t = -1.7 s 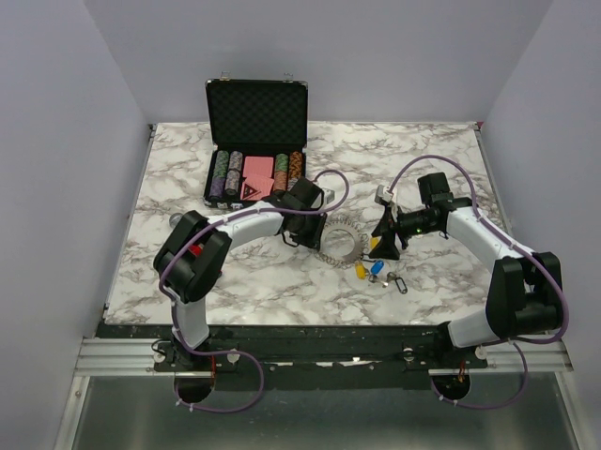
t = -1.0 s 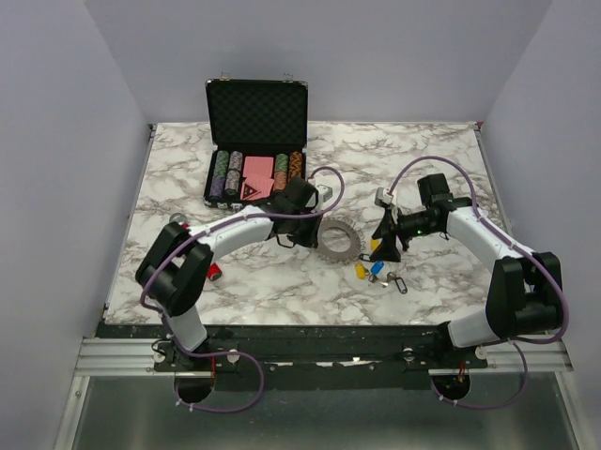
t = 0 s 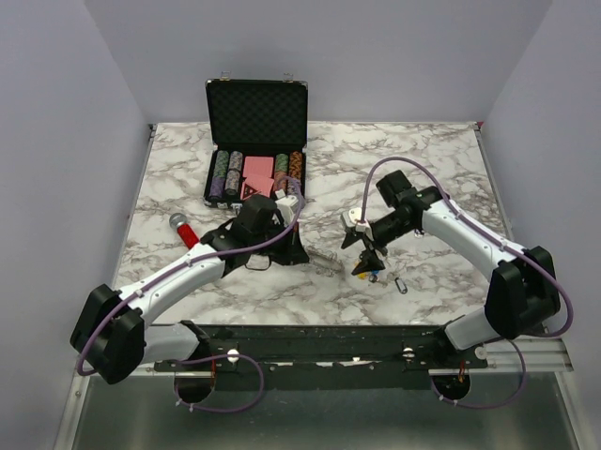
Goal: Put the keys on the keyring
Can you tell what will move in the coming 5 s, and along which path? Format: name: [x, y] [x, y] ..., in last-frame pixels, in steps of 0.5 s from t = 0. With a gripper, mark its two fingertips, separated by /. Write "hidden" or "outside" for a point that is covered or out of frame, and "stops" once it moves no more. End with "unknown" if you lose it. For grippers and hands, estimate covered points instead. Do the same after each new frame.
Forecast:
robot's right gripper: [352, 273]/[342, 249] [339, 275]/[330, 256] [327, 269]/[321, 253] [320, 264]/[317, 253] [331, 277]/[325, 264] [329, 275]/[323, 263] [323, 274]/[319, 264] [319, 272]/[317, 266] [315, 267]/[315, 266] stops

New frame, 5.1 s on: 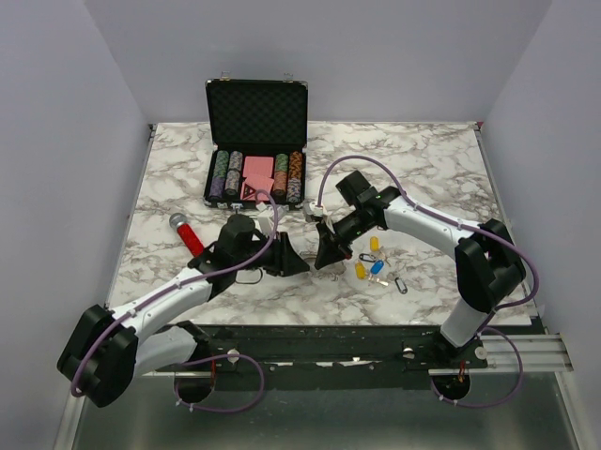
metal disc with keyrings: [321, 263] [321, 264] [320, 264] [320, 270] [323, 254] [330, 259] [329, 271] [329, 270] [326, 266] [331, 265] [334, 263]
robot's left gripper: [304, 265]/[310, 267] [309, 264]/[313, 268] [315, 267]/[316, 268] [316, 267]/[316, 267] [317, 248]/[317, 248] [322, 250]/[322, 250] [321, 250]/[321, 250] [318, 246]/[318, 246] [318, 248]/[318, 248] [308, 235]/[317, 257] [324, 244]/[329, 258]
robot's right gripper: [315, 267]/[315, 267] [315, 267]/[315, 267] [315, 267]/[315, 267] [319, 265]/[317, 259] [332, 236]/[326, 219] [330, 249]/[327, 241] [326, 251]/[323, 244] [324, 252]/[321, 247] [320, 250]/[320, 250] [332, 252]/[332, 252] [330, 247]/[330, 247]

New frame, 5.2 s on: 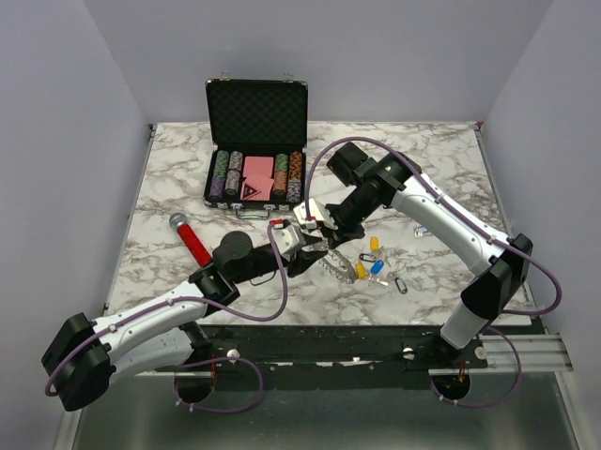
metal disc with keyrings: [334, 262] [334, 260] [336, 259] [332, 262] [320, 273] [310, 280] [306, 281] [310, 278] [313, 277] [310, 277] [308, 276]
robot's left gripper: [324, 240]/[328, 251] [327, 244]/[329, 248] [328, 246]/[329, 249] [328, 249]/[328, 249] [311, 269]/[311, 269] [309, 269]/[309, 269] [309, 266]/[309, 266] [309, 262]/[309, 262] stops
robot's right gripper: [330, 247]/[330, 247] [330, 248]/[330, 248] [330, 248]/[330, 248] [330, 250]/[329, 249] [332, 257]/[327, 250] [324, 261]/[318, 253] [320, 264]/[315, 258] [318, 267]/[313, 262] [315, 266]/[314, 265] [313, 264]/[312, 263] [311, 260]/[311, 260]

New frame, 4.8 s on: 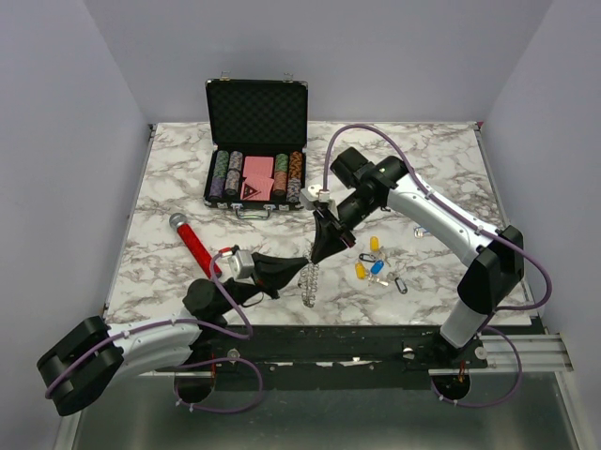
metal disc with keyrings: [309, 276] [306, 277] [320, 262] [324, 262] [322, 260] [318, 261] [322, 261] [316, 268] [308, 277] stops
robot's left gripper: [308, 259]/[308, 259] [301, 255]/[307, 267] [297, 245]/[309, 269] [314, 247]/[321, 261] [320, 245]/[324, 254] [322, 244]/[325, 250] [325, 247]/[325, 247] [317, 256]/[317, 256] [309, 260]/[309, 260] stops
robot's right gripper: [312, 262]/[312, 262] [313, 260]/[313, 260] [324, 249]/[324, 249] [326, 247]/[326, 247] [326, 247]/[326, 247] [325, 247]/[325, 247] [326, 247]/[326, 247] [326, 253]/[322, 245] [321, 265]/[316, 257] [315, 263]/[311, 257] [313, 262]/[311, 259]

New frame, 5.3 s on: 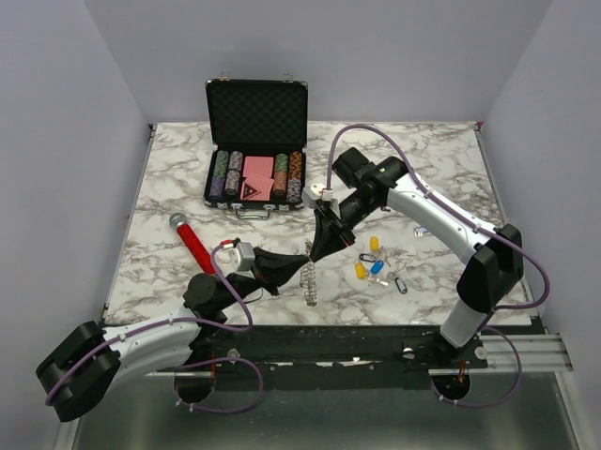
metal disc with keyrings: [308, 274] [307, 271] [306, 269] [308, 271] [314, 274] [320, 275] stops
robot's left gripper: [308, 256]/[308, 256] [306, 254]/[306, 254] [304, 251]/[304, 251] [291, 244]/[300, 258] [289, 246]/[302, 270] [307, 255]/[314, 273] [314, 260]/[317, 268] [317, 264]/[317, 265] stops

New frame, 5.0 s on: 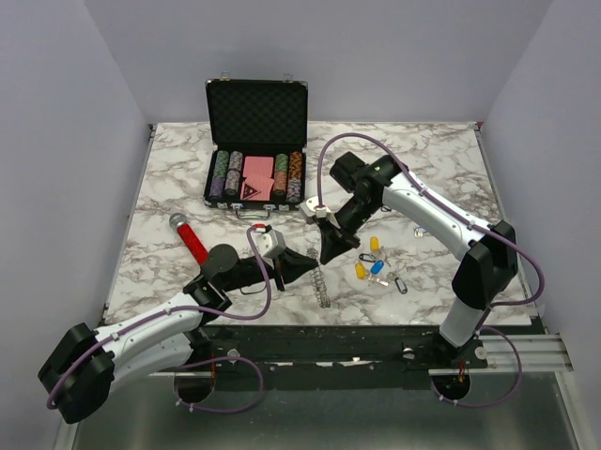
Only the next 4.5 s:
metal disc with keyrings: [318, 278] [318, 277] [318, 277] [311, 280] [312, 277] [313, 277] [314, 277] [312, 276] [306, 293] [300, 299]
robot's left gripper: [319, 263]/[319, 263] [319, 263]/[319, 263] [318, 262]/[318, 262] [312, 266]/[312, 266] [311, 261]/[311, 261] [311, 260]/[311, 260] [313, 261]/[313, 261] [312, 261]/[312, 261] [304, 278]/[304, 278] [306, 288]/[306, 288]
robot's right gripper: [321, 263]/[321, 263] [322, 263]/[322, 263] [321, 263]/[321, 263] [320, 266]/[317, 261] [315, 266]/[313, 263] [314, 265]/[314, 265] [314, 264]/[314, 264] [317, 268]/[312, 262] [325, 266]/[317, 254] [335, 265]/[328, 253]

